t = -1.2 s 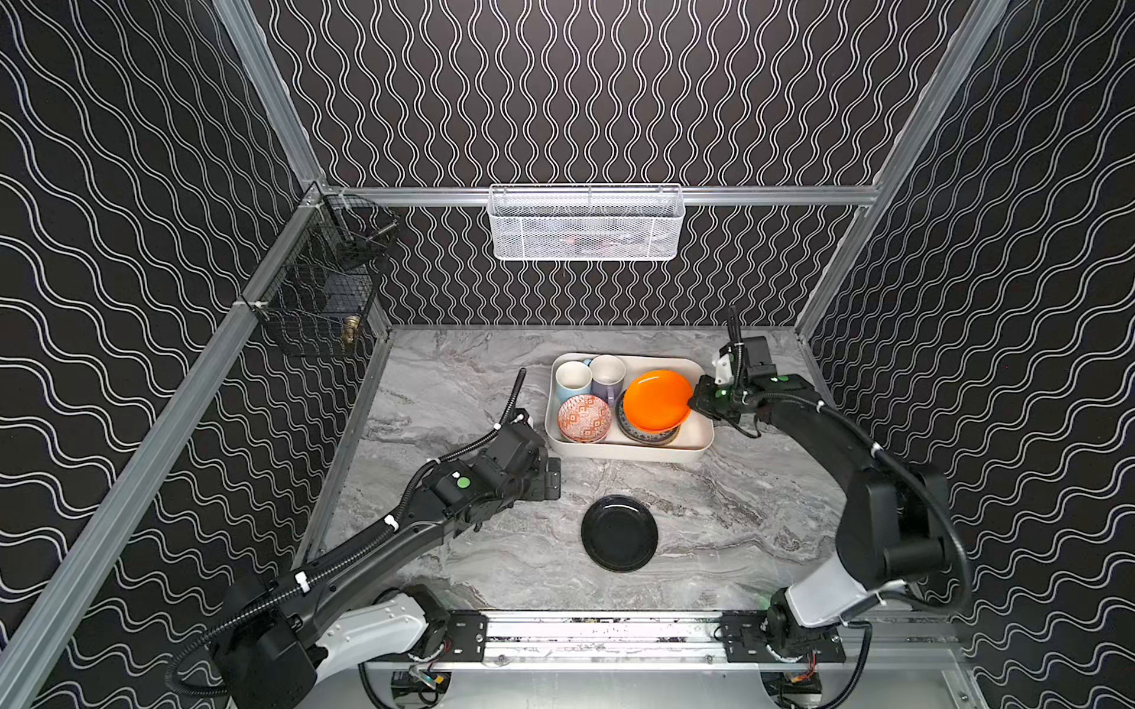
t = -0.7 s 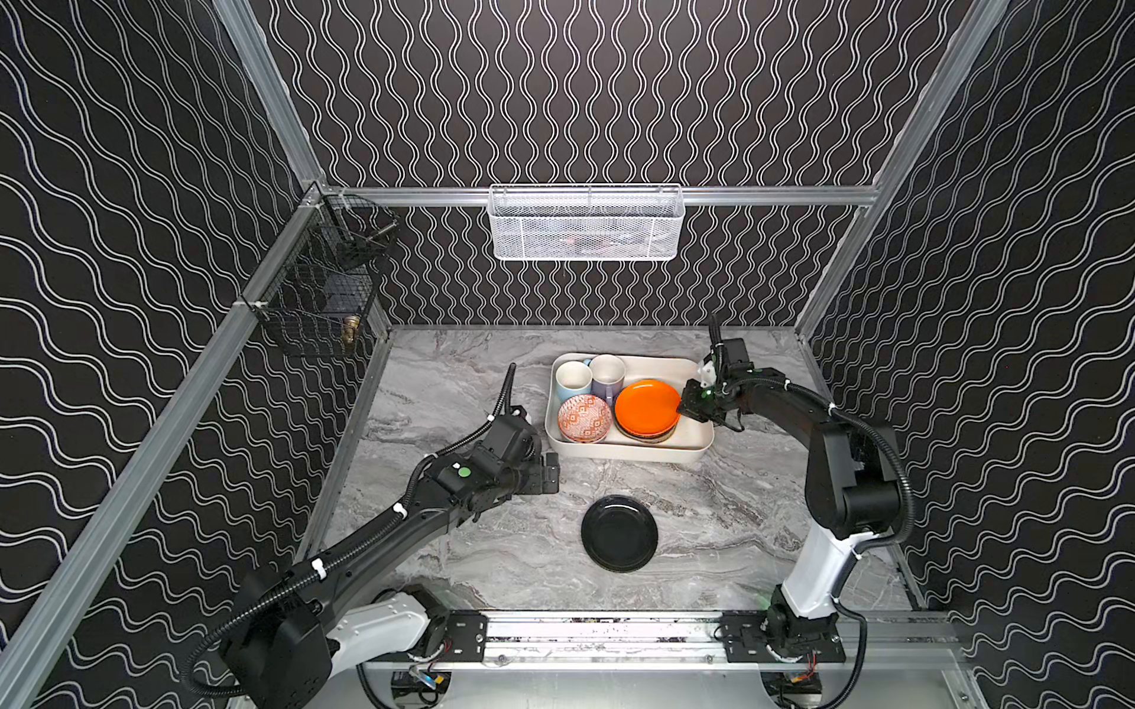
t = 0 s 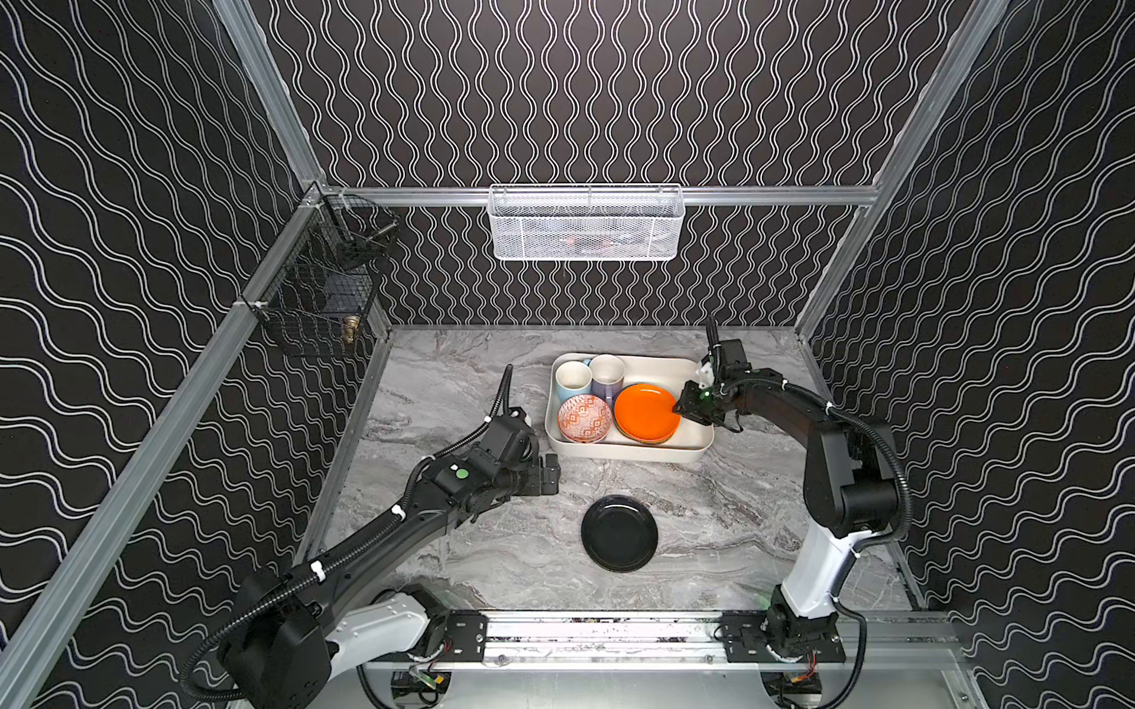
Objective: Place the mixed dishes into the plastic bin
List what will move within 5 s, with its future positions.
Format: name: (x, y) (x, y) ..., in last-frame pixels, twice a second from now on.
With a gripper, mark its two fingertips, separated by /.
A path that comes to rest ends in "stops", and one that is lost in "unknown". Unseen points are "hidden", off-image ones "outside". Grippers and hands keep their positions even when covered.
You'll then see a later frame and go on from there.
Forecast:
black plate: (619, 534) (619, 534) (619, 534) (619, 534) (619, 532) (617, 526) (638, 476) (656, 425) (647, 405) stops
left gripper: (557, 456)/(557, 491) (562, 472)/(561, 509) (577, 517)/(571, 555) (584, 532)/(579, 570) (578, 526)/(574, 565) (575, 521)/(573, 560) (575, 509)/(573, 549) (574, 498)/(571, 538) (563, 487)/(562, 526) (561, 478)/(561, 517) (563, 477)/(562, 516)
right gripper: (674, 411)/(679, 401) (670, 434)/(678, 422) (664, 507)/(673, 495) (659, 536)/(665, 526) (654, 533)/(658, 523) (654, 530)/(658, 521) (674, 484)/(677, 476) (691, 437)/(695, 429) (680, 412)/(684, 403) stops

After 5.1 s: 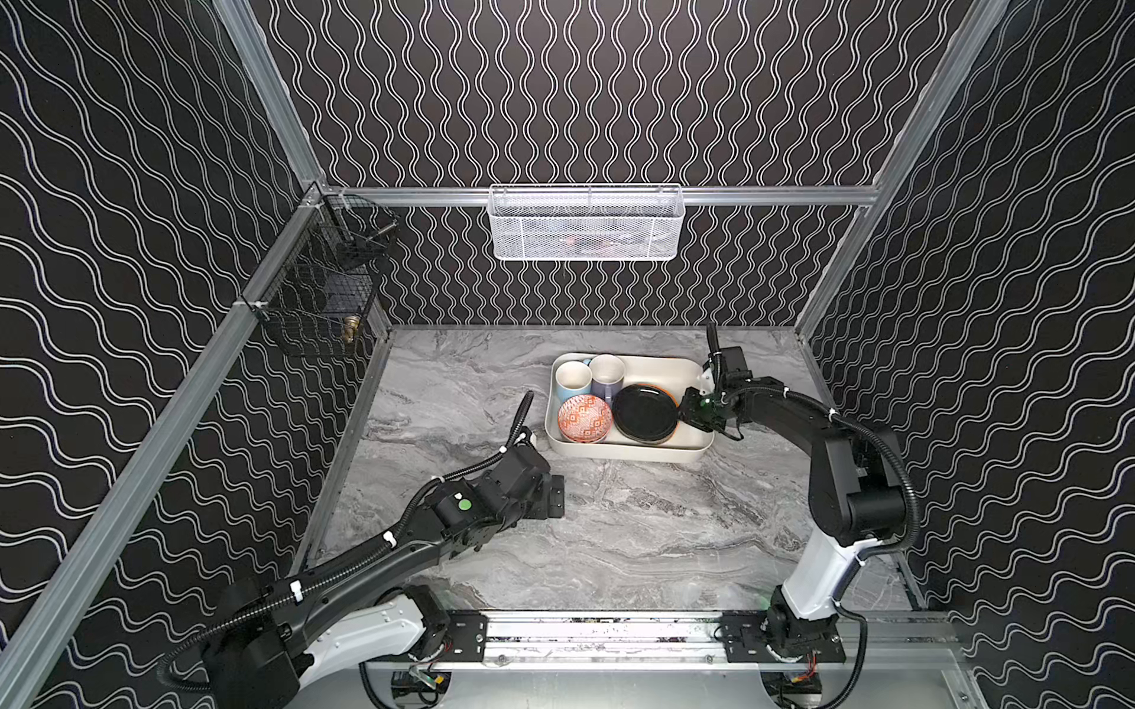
left gripper: (564, 477)/(562, 516) (544, 448)/(550, 484) (516, 431)/(527, 464) (478, 429)/(512, 443) (453, 429)/(494, 433) (438, 428)/(483, 426) (441, 425)/(487, 423) stops
right gripper: (676, 415)/(685, 395) (704, 398)/(714, 371) (724, 402)/(735, 372) (728, 428)/(740, 401) (727, 423)/(755, 408) (729, 418)/(772, 414) (731, 417)/(776, 416) stops

